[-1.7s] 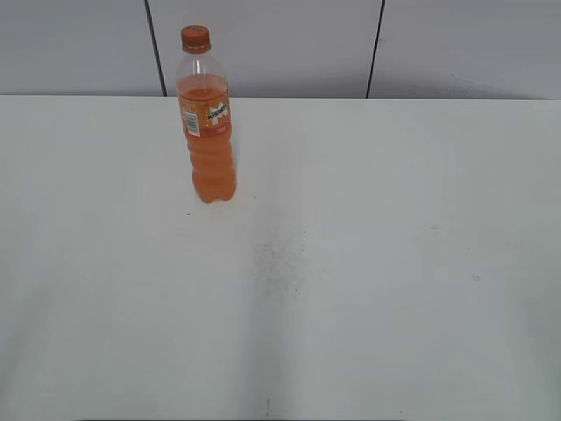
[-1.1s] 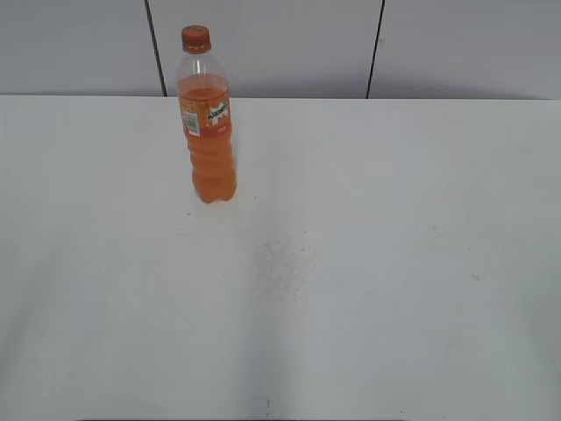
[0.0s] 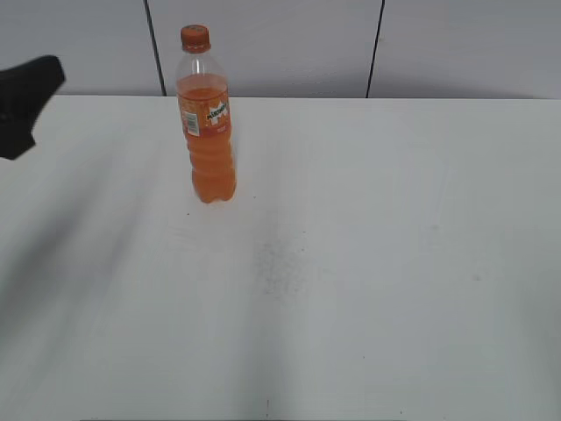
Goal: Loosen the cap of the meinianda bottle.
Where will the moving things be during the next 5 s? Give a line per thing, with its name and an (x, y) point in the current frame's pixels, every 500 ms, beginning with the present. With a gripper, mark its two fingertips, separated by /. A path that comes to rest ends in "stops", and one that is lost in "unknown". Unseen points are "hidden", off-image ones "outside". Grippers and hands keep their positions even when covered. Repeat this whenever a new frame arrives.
orange Mirinda soda bottle: (207, 122) (207, 122) (207, 122) (207, 122) (207, 122) (207, 122) (221, 122) (254, 152) (289, 187) (303, 204) (303, 210)
robot's left gripper: (8, 48)/(54, 62) (90, 141)/(110, 164) (121, 116)/(134, 149) (186, 127)/(194, 156) (225, 132)/(231, 156) (227, 135)/(231, 152) (238, 139)/(241, 159) (318, 189)/(325, 219) (319, 201)/(330, 231) (320, 225)/(329, 255) (320, 225)/(329, 255)

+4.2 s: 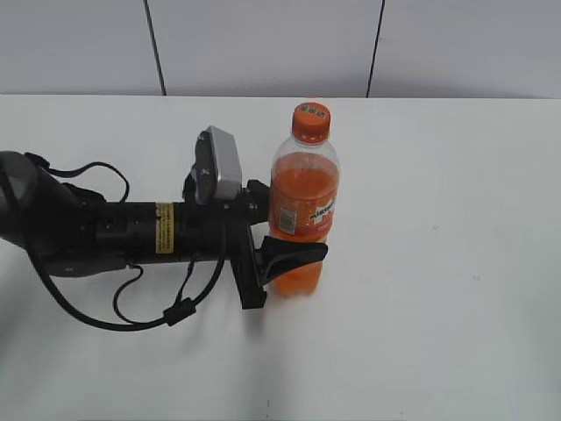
orange Mirinda soda bottle: (303, 201) (303, 207) (302, 211) stops
robot's left gripper: (319, 213)/(330, 243) (320, 225)/(329, 255) (320, 225)/(329, 255) (320, 225)/(329, 255) (320, 225)/(329, 255) (320, 225)/(330, 256) (321, 226)/(330, 256) (321, 226)/(330, 256) (321, 230)/(330, 261) stops
robot's right gripper: outside outside outside outside outside outside outside (551, 83)/outside (446, 76)/(505, 93) (314, 82)/(375, 101) (282, 115)/(343, 132)

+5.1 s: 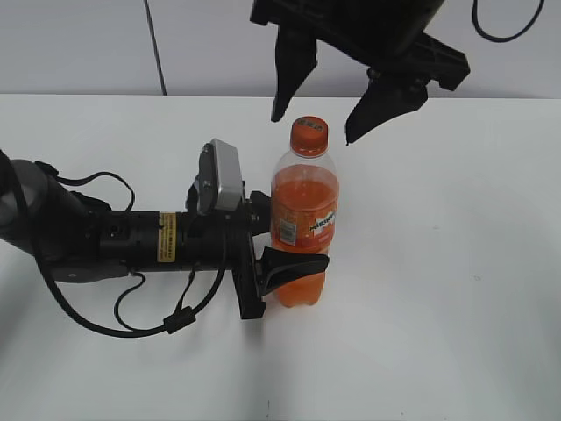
robot's right gripper: (278, 119)/(339, 136) (265, 127)/(326, 137) (270, 127)/(327, 136) (274, 146)/(328, 152) (285, 148)/(321, 152) (286, 152)/(320, 151) (289, 159)/(314, 146) (295, 162)/(309, 143) (297, 163)/(307, 142) (302, 162)/(306, 139) (301, 169)/(292, 144)

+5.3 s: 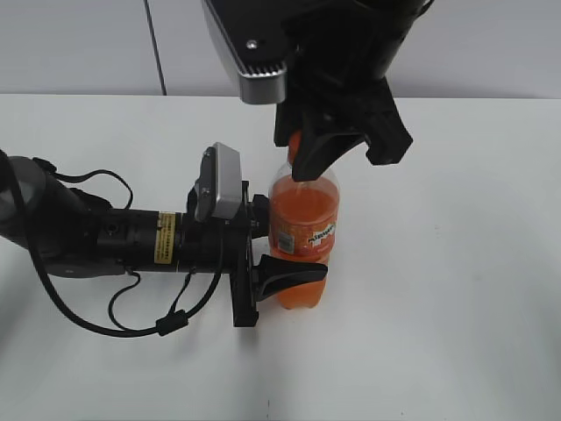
robot's right gripper: (302, 172)/(286, 147) (304, 173)/(284, 149) (303, 174)/(286, 149) (301, 175)/(280, 137) (249, 126)/(253, 89) (249, 60)/(299, 64) (285, 88)/(340, 100) (289, 129)/(341, 137) (289, 145)/(340, 151) (286, 150)/(327, 155) (291, 156)/(321, 151)

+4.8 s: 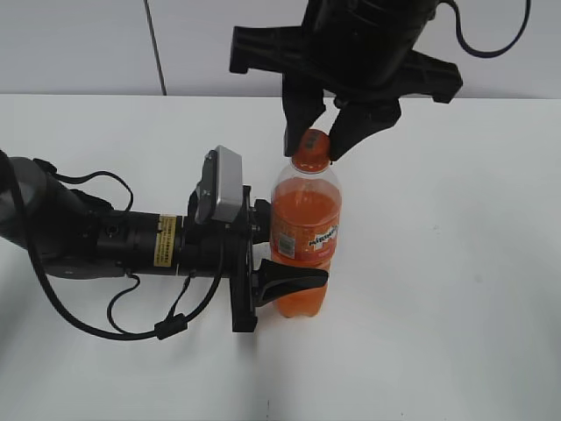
robot's right gripper: (290, 152)/(323, 155) (284, 168)/(304, 152) (293, 171)/(299, 147) (302, 170)/(295, 144) (301, 173)/(286, 147) (298, 175)/(282, 149) (294, 181)/(277, 145) (269, 149)/(258, 104) (228, 61)/(275, 53) (243, 43)/(300, 59) (258, 92)/(314, 106)

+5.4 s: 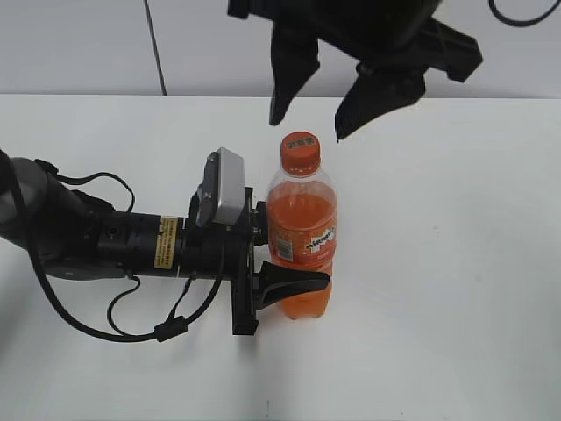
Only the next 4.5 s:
robot's right gripper: (277, 121)/(331, 133) (287, 130)/(340, 142) (284, 134)/(337, 147) (275, 129)/(327, 140) (268, 137)/(321, 146) (269, 140)/(321, 148) (274, 146)/(314, 151) (278, 148)/(312, 151) (278, 155)/(308, 147) (282, 160)/(299, 140)

